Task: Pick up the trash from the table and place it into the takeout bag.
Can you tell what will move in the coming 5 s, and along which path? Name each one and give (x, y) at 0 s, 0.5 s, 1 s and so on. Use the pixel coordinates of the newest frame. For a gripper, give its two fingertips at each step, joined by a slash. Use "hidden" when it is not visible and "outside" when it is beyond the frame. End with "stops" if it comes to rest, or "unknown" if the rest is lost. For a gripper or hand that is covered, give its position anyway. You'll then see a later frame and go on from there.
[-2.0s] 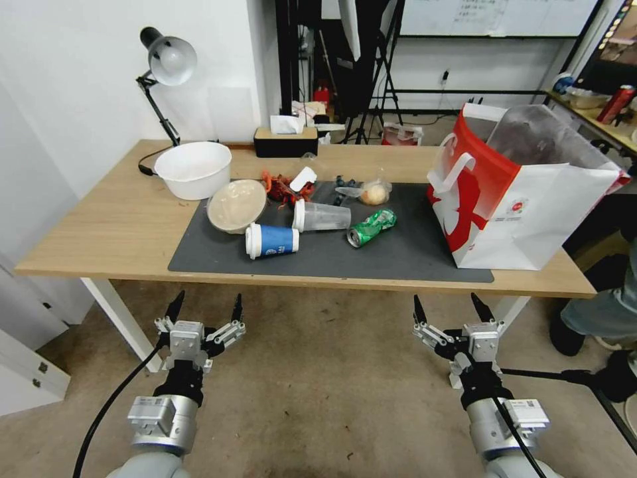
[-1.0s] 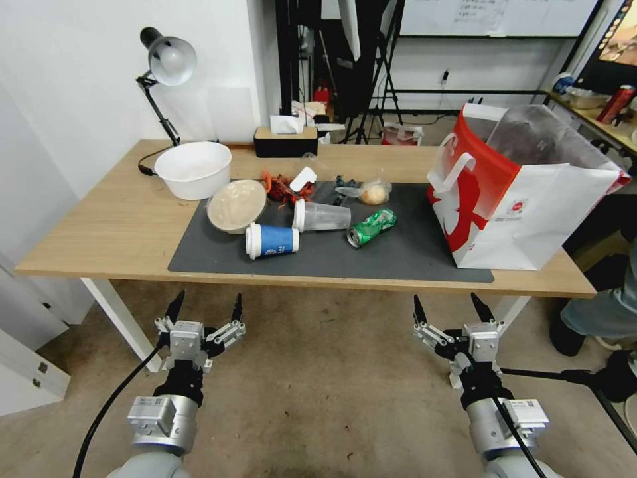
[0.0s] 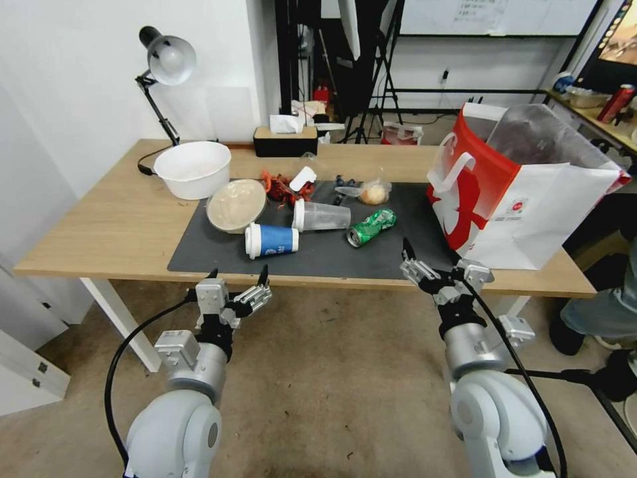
crushed green can: (371, 228) (371, 228) (371, 228) (371, 228) (371, 226) (370, 223) (396, 168) (500, 81) hidden hidden hidden
robot's right gripper: (452, 250)/(407, 241) (417, 245)/(389, 222) (387, 237)/(361, 213) (380, 244)/(354, 219) (371, 237)/(359, 224) (370, 230)/(368, 228) (390, 179)/(390, 179) (492, 92)/(491, 92) (547, 107)/(540, 104) (558, 118)/(526, 102) (485, 153)/(440, 142)

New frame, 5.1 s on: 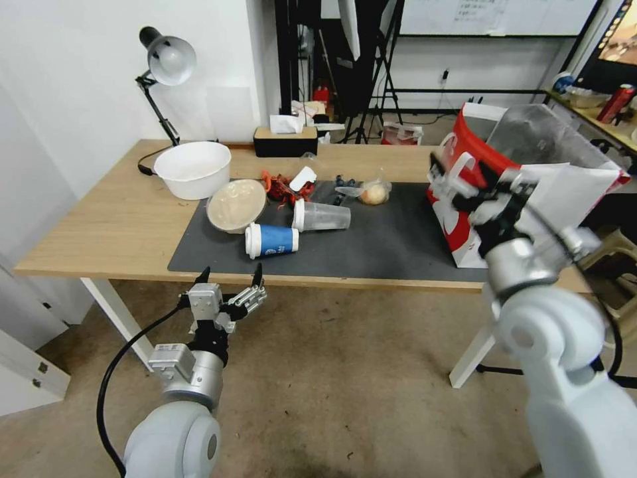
bun in clear plastic bag: (371, 192) (371, 192) (371, 192) (371, 192) (371, 192) (371, 192) (371, 192) (371, 191) (372, 188) (374, 175) (376, 158)
robot's right gripper: (478, 166)/(431, 160) (456, 251)/(408, 249) (444, 268)/(398, 265) (446, 230)/(402, 225) (415, 201)/(377, 196) (398, 199)/(364, 196) (386, 193)/(353, 192) (386, 191)/(354, 190) (381, 191)/(366, 190) (376, 192)/(375, 192) (376, 169)/(375, 169)

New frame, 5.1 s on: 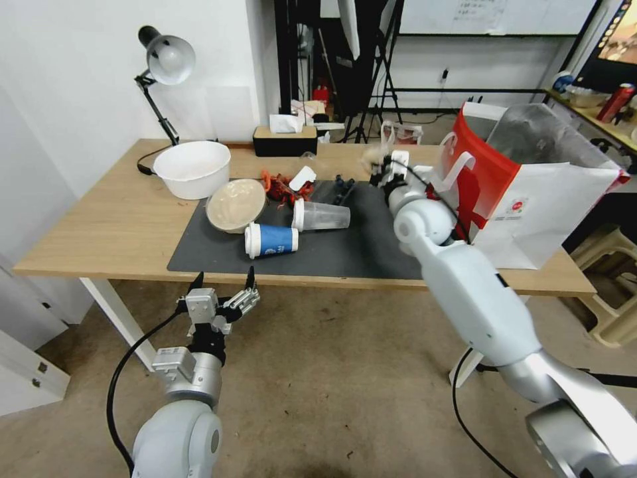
bun in clear plastic bag: (376, 154) (456, 116) (518, 93) (509, 135) hidden hidden hidden hidden hidden hidden hidden
robot's right gripper: (376, 162)/(375, 162) (440, 79)/(439, 79) (522, 105)/(521, 105) (536, 127)/(515, 124) (550, 108)/(504, 99) (488, 150)/(433, 152) (476, 234)/(422, 237) (463, 258)/(413, 259) (461, 254)/(412, 255) (432, 223)/(390, 228) (402, 204)/(367, 220)

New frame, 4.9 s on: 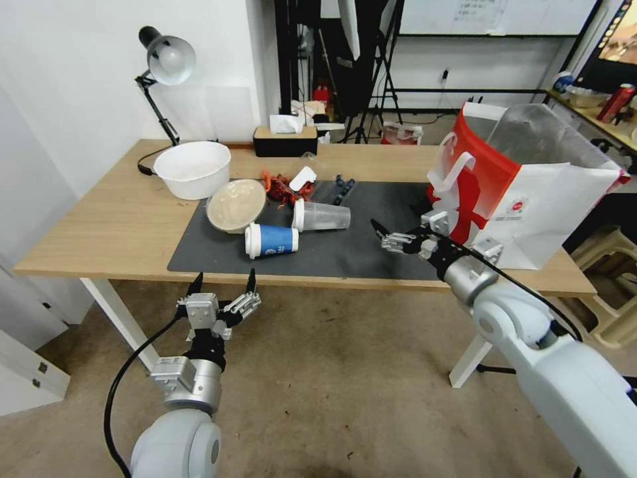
clear plastic cup with white lid: (320, 216) (320, 216) (320, 216) (320, 216) (319, 216) (315, 216) (312, 217) (323, 191) (373, 127) (485, 88) (539, 98)
robot's right gripper: (408, 206)/(372, 221) (377, 195)/(343, 212) (345, 197)/(317, 218) (335, 197)/(310, 220) (336, 204)/(314, 227) (332, 210)/(314, 231) (330, 216)/(318, 230) (329, 206)/(317, 217) (392, 131)/(374, 137) (493, 104)/(473, 106) (544, 121)/(527, 122)

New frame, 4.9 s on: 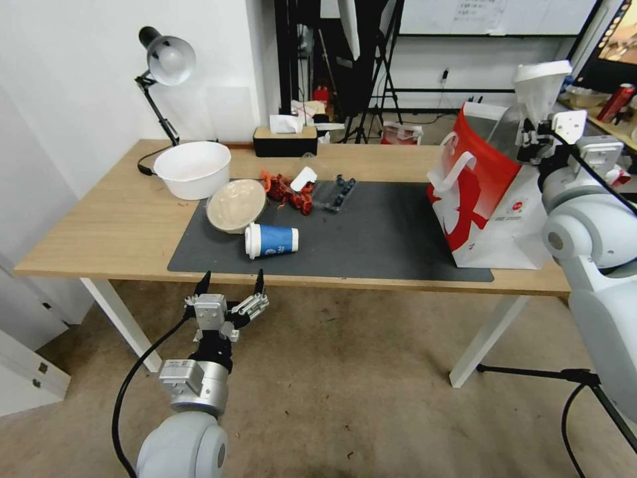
robot's left gripper: (212, 273)/(261, 271) (213, 273)/(262, 271) (213, 271)/(263, 269) (211, 271)/(261, 269) (209, 271)/(259, 269) (209, 272)/(259, 270) (210, 273)/(259, 271) (216, 267)/(264, 268) (232, 248)/(274, 254) (246, 249)/(288, 252) (263, 268)/(295, 248)
robot's right gripper: (540, 119)/(528, 120) (565, 124)/(516, 127) (535, 107)/(482, 103) (460, 146)/(411, 151) (462, 208)/(407, 217) (467, 266)/(415, 269) (461, 275)/(411, 277) (457, 271)/(408, 273) (456, 273)/(406, 275) stops

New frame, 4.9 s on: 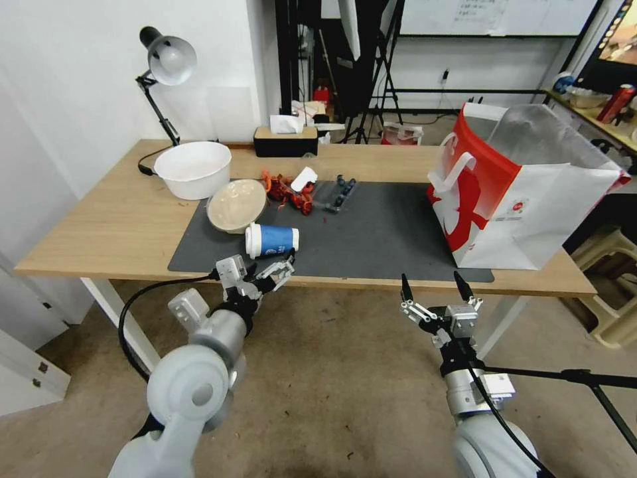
blue paper cup with white lid: (271, 240) (271, 240) (271, 240) (271, 239) (271, 236) (272, 233) (272, 231) (290, 211) (330, 186) (383, 141) (428, 105)
robot's left gripper: (259, 266)/(294, 250) (268, 263)/(292, 233) (270, 255)/(289, 222) (269, 255)/(286, 221) (264, 252)/(281, 219) (264, 248)/(277, 225) (272, 238)/(275, 233) (292, 219)/(292, 219) (327, 199)/(327, 199) (375, 143)/(375, 143) (444, 108)/(444, 108)
robot's right gripper: (453, 273)/(404, 276) (453, 272)/(403, 275) (456, 271)/(406, 273) (457, 271)/(407, 273) (456, 272)/(407, 274) (454, 273)/(405, 275) (455, 274)/(406, 276) (458, 273)/(408, 275) (462, 273)/(412, 274) (467, 271)/(417, 270) (470, 270)/(420, 269)

